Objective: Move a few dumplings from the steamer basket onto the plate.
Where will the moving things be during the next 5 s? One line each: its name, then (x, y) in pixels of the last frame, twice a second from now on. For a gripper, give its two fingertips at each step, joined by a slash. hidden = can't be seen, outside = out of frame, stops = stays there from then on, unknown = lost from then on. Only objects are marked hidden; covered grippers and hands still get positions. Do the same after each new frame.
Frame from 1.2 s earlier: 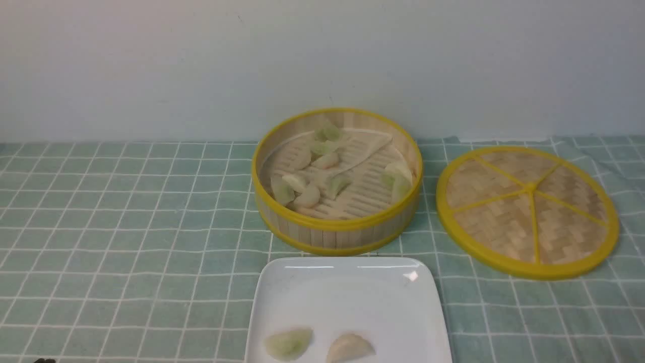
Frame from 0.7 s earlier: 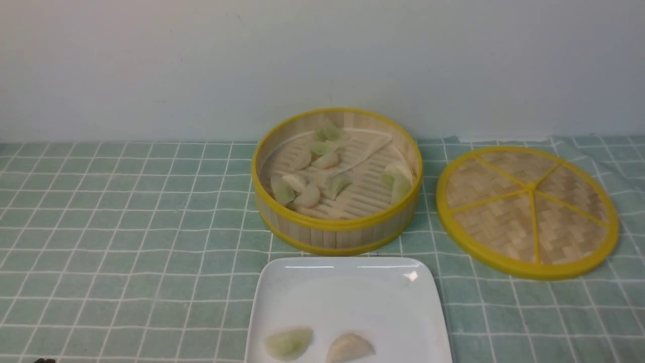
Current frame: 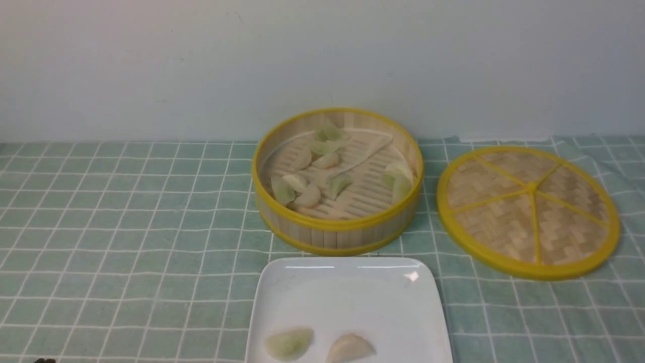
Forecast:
pale green dumpling: (392, 176) (392, 176) (392, 176) (392, 176) hidden (379, 140) (377, 196) (374, 289) (356, 321) stops
robot's right gripper: outside outside (504, 119)/(504, 119) (377, 170)/(389, 160) (379, 186)/(395, 169) (379, 170)/(386, 165) (372, 81)/(381, 77) (370, 287)/(378, 280) (347, 311)/(368, 295) (414, 182)/(418, 180) outside

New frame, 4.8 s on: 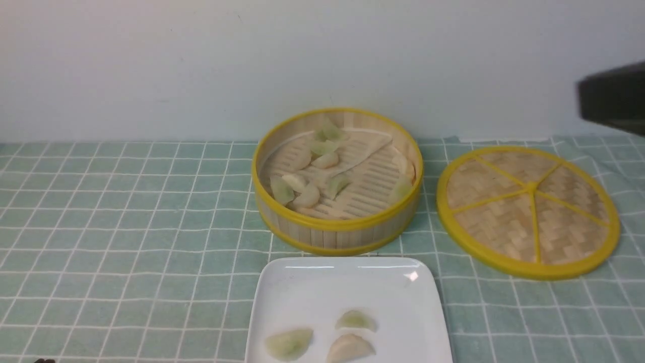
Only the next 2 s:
robot's right gripper: (594, 106)/(594, 106) outside outside outside outside

